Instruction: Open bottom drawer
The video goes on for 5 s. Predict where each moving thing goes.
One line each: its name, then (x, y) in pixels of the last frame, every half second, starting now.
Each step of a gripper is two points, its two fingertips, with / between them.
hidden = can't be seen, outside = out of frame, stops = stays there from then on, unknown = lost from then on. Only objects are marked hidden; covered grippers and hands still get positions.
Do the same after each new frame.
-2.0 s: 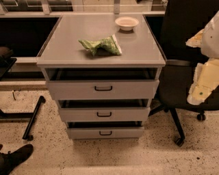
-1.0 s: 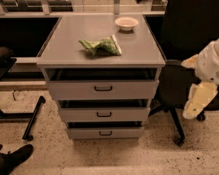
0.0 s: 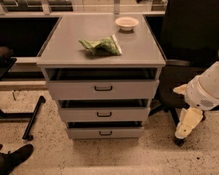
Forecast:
robot gripper: (174, 90)/(179, 137) (170, 98)/(174, 141) (163, 117)/(165, 153) (160, 123)/(161, 159) (157, 126)/(159, 161) (144, 130)/(148, 162) (134, 134)/(140, 165) (131, 134)/(137, 167) (129, 133)/(134, 166) (128, 132)/(130, 165) (127, 131)/(126, 162)

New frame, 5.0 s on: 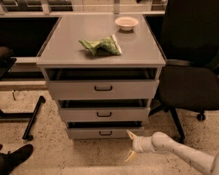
robot gripper: (127, 131)/(126, 162) (126, 131)/(124, 161) (123, 129)/(121, 158) (121, 126)/(118, 154) (121, 124)/(117, 150) (121, 122)/(116, 146) (121, 122)/(115, 144) (123, 122)/(119, 146) (124, 124)/(121, 149) (124, 126)/(122, 151) (124, 127)/(123, 153)

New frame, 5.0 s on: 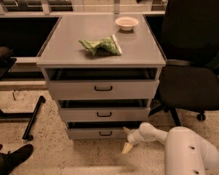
gray bottom drawer with black handle: (105, 130) (105, 130) (105, 130) (105, 130) (105, 131) (105, 132) (105, 134) (105, 135) (105, 138) (105, 141) (105, 142)
robot gripper: (124, 127)/(123, 153) (120, 125)/(119, 152) (119, 124)/(118, 152) (120, 125)/(118, 153) (120, 126)/(118, 153) (120, 128)/(118, 155) (121, 130)/(120, 158) (122, 132)/(120, 159) (124, 137)/(122, 164) (126, 142)/(124, 170) (127, 144)/(125, 173)

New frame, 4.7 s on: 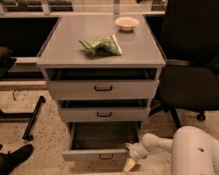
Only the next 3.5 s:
gray bottom drawer with black handle: (105, 142) (105, 142) (105, 144) (105, 146) (105, 147) (105, 148) stops
robot gripper: (126, 144)/(125, 171) (127, 145)/(125, 173) (128, 147)/(126, 174) (130, 150)/(128, 174) (133, 154)/(131, 174) (134, 155)/(132, 174) (135, 156)/(133, 174) (136, 157)/(133, 174)

